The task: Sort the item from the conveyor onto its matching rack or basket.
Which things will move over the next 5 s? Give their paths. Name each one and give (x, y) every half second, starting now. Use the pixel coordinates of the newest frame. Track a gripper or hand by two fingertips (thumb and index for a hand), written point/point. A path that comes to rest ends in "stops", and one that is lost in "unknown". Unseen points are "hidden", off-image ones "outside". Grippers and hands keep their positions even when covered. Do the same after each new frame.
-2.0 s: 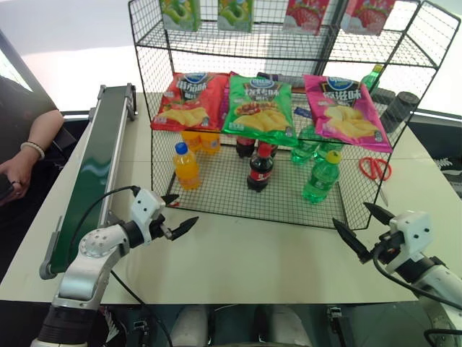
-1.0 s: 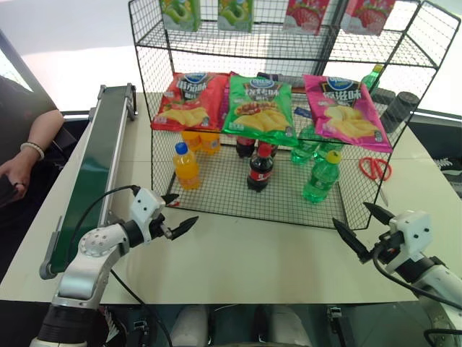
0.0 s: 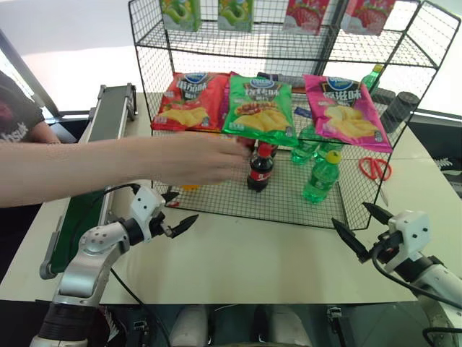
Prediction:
green soda bottle with yellow cap: (321, 179) (307, 177) (292, 176) (222, 139) (144, 94) (100, 71) (99, 78) (96, 87) (92, 95) (89, 105) (84, 116)
left gripper: (180, 193)/(199, 214) (179, 192)/(199, 213) (179, 192)/(199, 213) (177, 192)/(197, 212) (171, 192)/(193, 212) (151, 189)/(175, 205) (93, 184)/(124, 186) (64, 184)/(99, 177) (62, 185)/(99, 177) (64, 187)/(100, 179) (71, 184)/(107, 177)
right gripper: (331, 218)/(362, 202) (331, 218)/(361, 202) (331, 218)/(361, 202) (328, 215)/(357, 200) (321, 208)/(350, 192) (310, 203)/(338, 185) (300, 205)/(325, 186) (283, 208)/(307, 187) (264, 217)/(286, 192) (246, 231)/(266, 202) (235, 239)/(253, 205)
hand on the left: outside outside outside (45, 182)/(53, 186) (26, 178)/(41, 187) (13, 175)/(33, 188) (14, 167)/(29, 182) (16, 159)/(33, 176) (16, 152)/(35, 171) (14, 152)/(31, 171) (14, 152)/(30, 172)
hand on the right: (242, 147)/(253, 143) (264, 144)/(279, 140) (286, 142)/(304, 137) (215, 96)/(235, 82) (135, 65)/(148, 55) (89, 49)/(100, 42) outside outside (2, 244)/(12, 248) (1, 244)/(12, 247) outside

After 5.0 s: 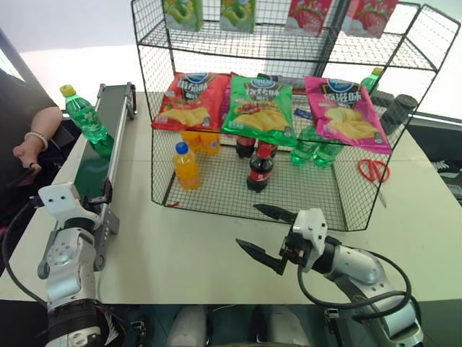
green soda bottle with yellow cap: (84, 116) (79, 129) (74, 142) (67, 158) (61, 173) (59, 176) (131, 164) (230, 199) (250, 203) (264, 199) (318, 184)
left gripper: (71, 184)/(107, 177) (72, 183)/(108, 176) (69, 183)/(105, 177) (64, 183)/(98, 176) (60, 184)/(92, 176) (56, 180)/(87, 172) (128, 168)/(159, 176) (233, 194)/(246, 226) (253, 196)/(265, 231) (249, 194)/(259, 227) (230, 188)/(245, 217)
right gripper: (235, 239)/(253, 205) (232, 239)/(248, 204) (231, 239)/(246, 203) (230, 240)/(245, 204) (230, 241)/(244, 204) (231, 239)/(246, 203) (239, 228)/(253, 193) (235, 222)/(249, 187) (235, 222)/(253, 192) (250, 208)/(269, 190) (305, 184)/(331, 180)
hand on the left: (14, 152)/(30, 172) (14, 165)/(37, 178) (3, 173)/(24, 190) (2, 174)/(22, 187) (1, 175)/(21, 184) (6, 175)/(23, 182) (57, 134)/(69, 134) (101, 84)/(111, 81) (99, 86)/(114, 83) (97, 88)/(108, 83) (96, 89)/(104, 85)

